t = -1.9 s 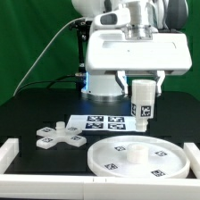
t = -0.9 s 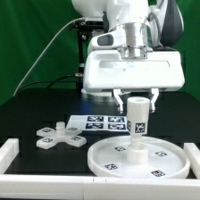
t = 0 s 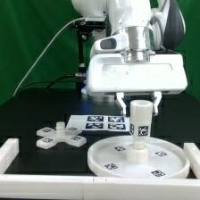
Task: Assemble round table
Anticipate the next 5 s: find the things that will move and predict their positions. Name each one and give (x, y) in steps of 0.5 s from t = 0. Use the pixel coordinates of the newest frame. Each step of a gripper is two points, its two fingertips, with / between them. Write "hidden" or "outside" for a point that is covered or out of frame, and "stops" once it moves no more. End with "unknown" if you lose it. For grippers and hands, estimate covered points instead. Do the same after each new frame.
white cylindrical table leg: (141, 124) (139, 128) (138, 131) (140, 130) (140, 130) (140, 130) (137, 130) (137, 131) (138, 132) stops
gripper: (130, 116)/(149, 116) (125, 119)/(144, 119) (126, 123)/(146, 123) (122, 122)/(153, 120) (127, 124)/(158, 119) (125, 125)/(150, 121) (127, 123)/(148, 122) (135, 122)/(150, 124) (131, 121)/(154, 124) (125, 123)/(157, 119) (129, 127)/(158, 121)

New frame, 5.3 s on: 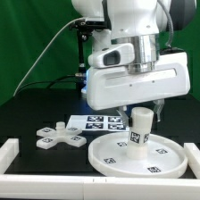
white cylindrical table leg: (141, 130) (138, 132) (139, 132) (140, 135) (140, 135) (140, 135) (139, 135) (137, 136) (139, 138) stops
white round tabletop: (138, 155) (138, 157) (139, 159) (139, 160) (139, 160) (139, 160) (139, 160) (139, 161) (139, 162) stops
gripper: (132, 126)/(152, 122) (127, 126)/(148, 125) (135, 123)/(146, 126) (126, 124)/(157, 122) (124, 126)/(158, 121) (125, 132)/(150, 124) (129, 130)/(148, 126) (131, 128)/(149, 128) (131, 128)/(149, 130) (121, 130)/(155, 126) (128, 131)/(155, 124)

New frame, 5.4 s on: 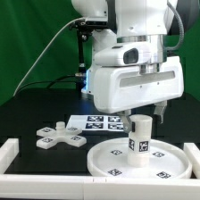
gripper: (133, 131)/(154, 125) (132, 129)/(153, 127) (129, 127)/(148, 128) (131, 125)/(146, 129) (127, 126)/(159, 127) (126, 128)/(160, 125) (127, 131)/(154, 126) (130, 130)/(151, 128) (129, 127)/(150, 129) (134, 126)/(147, 130) (137, 125)/(145, 130)

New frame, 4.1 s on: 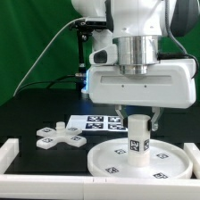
gripper: (130, 127)/(149, 129) (135, 126)/(146, 130) (138, 125)/(144, 131) (145, 127)/(138, 132) (147, 125)/(136, 134) (147, 112)/(139, 120) (126, 104)/(130, 110) (107, 101)/(124, 102) (85, 105)/(113, 103) (65, 113)/(96, 109) (41, 125)/(71, 120)

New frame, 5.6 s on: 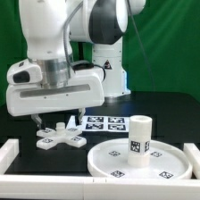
white cross-shaped table base: (61, 137) (61, 137) (61, 137) (61, 137) (61, 137) (61, 137) (61, 137) (63, 129) (63, 115) (59, 115) (54, 115)
gripper: (45, 128)/(74, 124) (54, 125)/(82, 122) (37, 125)/(66, 122) (44, 128)/(72, 127) (45, 126)/(73, 126) (48, 130)/(76, 130) (54, 131)/(70, 132) (60, 126)/(69, 126) (59, 107)/(69, 106) (52, 111)/(63, 110) (46, 112)/(58, 111)

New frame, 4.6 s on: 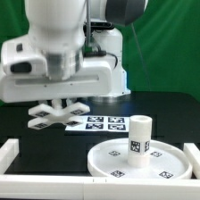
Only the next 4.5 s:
white cross-shaped table base: (58, 115) (53, 115) (48, 119) (57, 123) (65, 127) (66, 134) (55, 144) (51, 152) (51, 154) (54, 155)
gripper: (50, 110)/(61, 109) (45, 112)/(57, 112) (41, 117)/(54, 117) (27, 120)/(39, 122) (62, 129)/(75, 129) (62, 138)/(74, 138) (49, 149)/(61, 150) (42, 149)/(61, 151) (33, 148)/(69, 151) (35, 128)/(69, 130)

